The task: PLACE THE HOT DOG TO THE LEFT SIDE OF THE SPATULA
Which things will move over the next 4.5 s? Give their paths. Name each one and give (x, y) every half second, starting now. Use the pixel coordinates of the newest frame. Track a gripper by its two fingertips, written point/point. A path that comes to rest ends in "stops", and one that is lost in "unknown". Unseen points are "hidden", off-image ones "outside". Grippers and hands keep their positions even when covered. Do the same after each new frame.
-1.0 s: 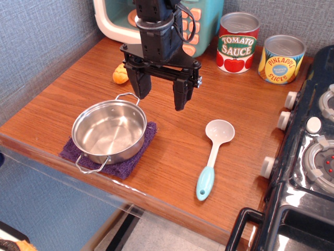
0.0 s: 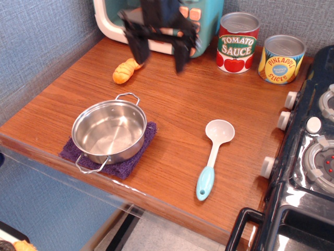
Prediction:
orange ridged toy food (hot dog): (127, 70) (130, 69) (133, 67) (133, 65) (127, 66) (134, 70) (176, 132) (182, 145) (180, 169) (181, 170)
black robot gripper: (140, 63)/(180, 72) (127, 72)/(160, 79) (113, 82)/(141, 86) (114, 79)/(138, 81) (113, 80)/(129, 82) (116, 86)/(136, 89) (153, 147)/(176, 153) (161, 161)/(184, 168) (150, 164)/(192, 176) (147, 155)/(191, 170)

